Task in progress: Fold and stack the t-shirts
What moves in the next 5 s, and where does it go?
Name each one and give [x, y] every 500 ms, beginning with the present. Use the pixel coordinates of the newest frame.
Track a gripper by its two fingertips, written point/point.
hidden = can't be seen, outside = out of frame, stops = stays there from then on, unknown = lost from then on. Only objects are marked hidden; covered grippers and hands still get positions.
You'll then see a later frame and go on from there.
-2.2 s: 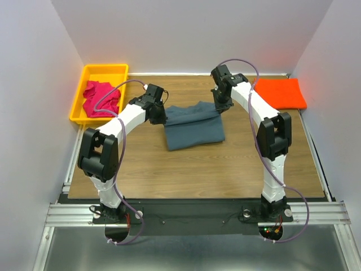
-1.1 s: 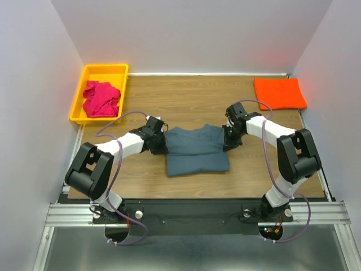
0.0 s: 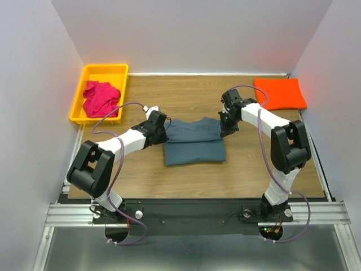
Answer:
blue-grey t-shirt: [195, 141] [196, 140] [198, 139] [198, 139] [199, 138] stops
left gripper: [168, 140]/[166, 142] [168, 133]/[164, 136] [169, 127]/[164, 131] [177, 125]/[172, 128] [178, 122]/[174, 125] [179, 119]/[174, 123] [180, 119]/[175, 123] [180, 119]/[175, 123] [177, 133]/[172, 137] [173, 139]/[169, 142] [168, 135]/[161, 138]
right gripper: [221, 136]/[224, 136] [223, 130]/[228, 130] [223, 125]/[229, 126] [217, 128]/[222, 129] [217, 125]/[221, 127] [216, 118]/[221, 121] [214, 115]/[218, 118] [218, 120]/[222, 124] [222, 138]/[226, 141] [212, 139]/[215, 141] [195, 143]/[198, 146]

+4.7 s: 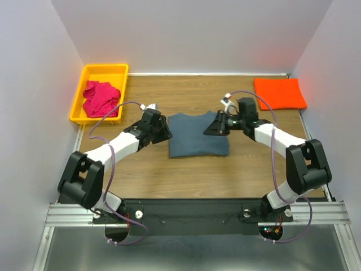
blue-grey t-shirt: [199, 135] [199, 135] [199, 135] [199, 135] [199, 135] [199, 135] [199, 134] [199, 134] [200, 134] [204, 131] [224, 117]
left gripper: [172, 135]/[167, 139] [165, 134]/[156, 137] [170, 140]/[161, 142] [213, 141]/[206, 149] [235, 152]/[228, 161] [235, 159]/[229, 165] [230, 153]/[226, 158] [226, 146]/[223, 150] [228, 145]/[224, 150] [224, 143]/[217, 148] [191, 144]/[179, 147]
right gripper: [204, 132]/[208, 134] [190, 151]/[192, 153] [204, 126]/[208, 129] [243, 128]/[253, 136] [259, 131]/[272, 141] [256, 134]/[269, 145] [246, 135]/[255, 147] [234, 133]/[238, 146] [229, 128]/[231, 138] [228, 119]/[230, 124] [235, 103]/[238, 106]

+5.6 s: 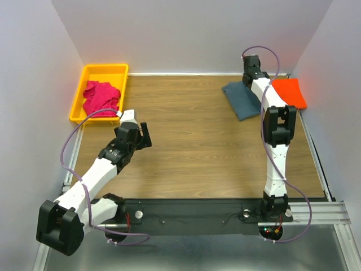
blue-grey t-shirt: [249, 99] [259, 95] [262, 94] [269, 91] [272, 91] [274, 92] [276, 92] [279, 92] stops
left gripper: [151, 145]/[130, 145] [151, 145]/[130, 144] [152, 145]/[131, 144] [154, 146]/[132, 146] [156, 148]/[134, 147] [158, 149]/[136, 148] [160, 150]/[138, 149] [161, 152]/[139, 150] [155, 143]/[131, 145] [116, 130]/[97, 137] [110, 140]/[89, 150]
right gripper: [244, 84]/[248, 84] [252, 80]/[256, 80] [254, 78]/[258, 78] [263, 73]/[267, 74] [268, 74]/[273, 75] [271, 78]/[276, 79] [271, 82]/[278, 83] [274, 82]/[298, 87] [283, 81]/[313, 86] [294, 106]/[307, 117] [279, 142]/[289, 151]

